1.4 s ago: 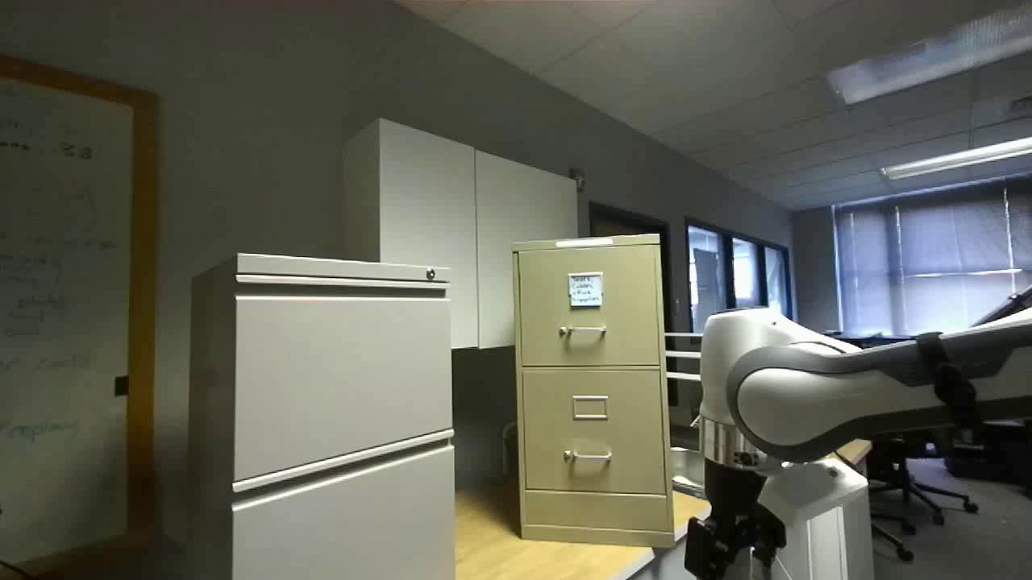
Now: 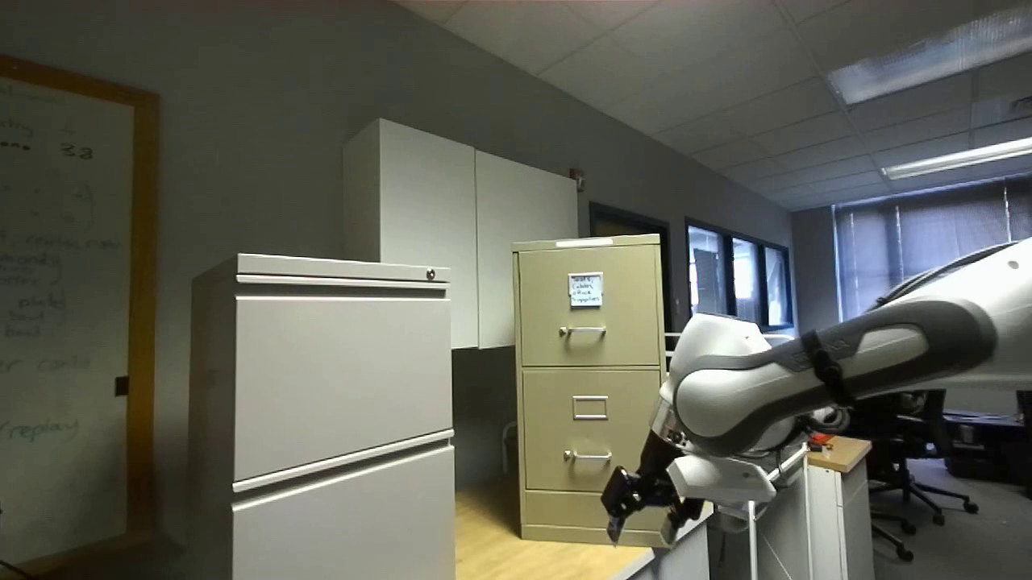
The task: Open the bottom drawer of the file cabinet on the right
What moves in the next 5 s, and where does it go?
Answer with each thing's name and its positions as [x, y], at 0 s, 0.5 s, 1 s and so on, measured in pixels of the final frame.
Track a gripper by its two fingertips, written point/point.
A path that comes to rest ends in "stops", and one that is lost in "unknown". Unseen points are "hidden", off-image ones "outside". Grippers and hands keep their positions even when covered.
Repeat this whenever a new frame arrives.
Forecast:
gripper: [666, 538]/[616, 536] [627, 496]/[583, 479] [614, 484]/[580, 457] [618, 470]/[591, 441] [615, 487]/[589, 458] [622, 501]/[597, 472] [610, 484]/[588, 454] [616, 467]/[596, 436] [617, 489]/[596, 458] [609, 480]/[593, 462] [597, 467]/[593, 463]

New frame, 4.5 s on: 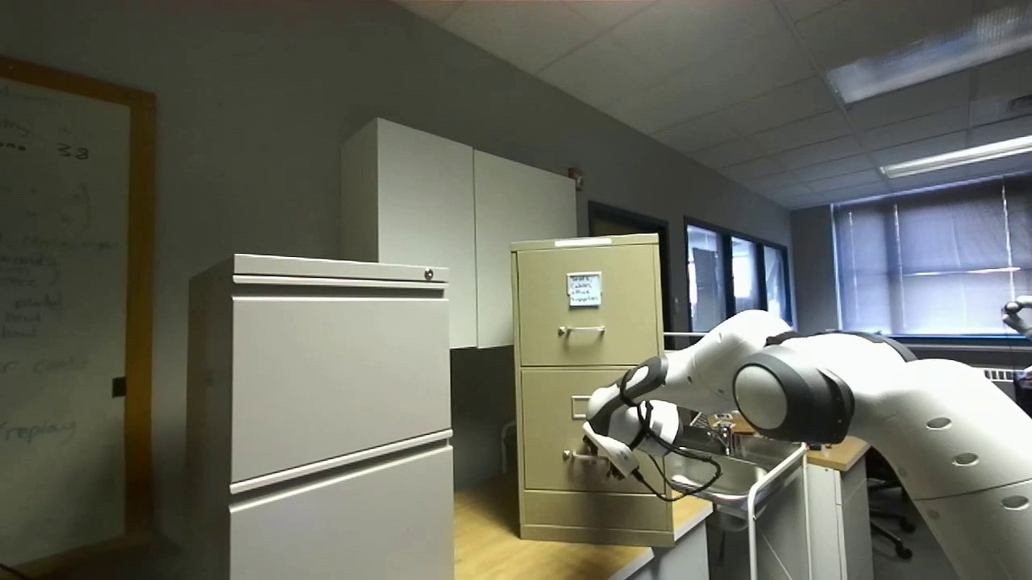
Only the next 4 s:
beige metal drawer with empty label holder: [593, 430] [593, 431] [593, 440] [592, 456] [592, 474] [594, 488] stops
gripper: [608, 478]/[593, 462] [597, 467]/[593, 464] [596, 477]/[593, 476] [595, 500]/[592, 499] [595, 531]/[592, 529] [597, 556]/[593, 553] [611, 568]/[600, 560] [641, 555]/[604, 537] [661, 511]/[606, 493]

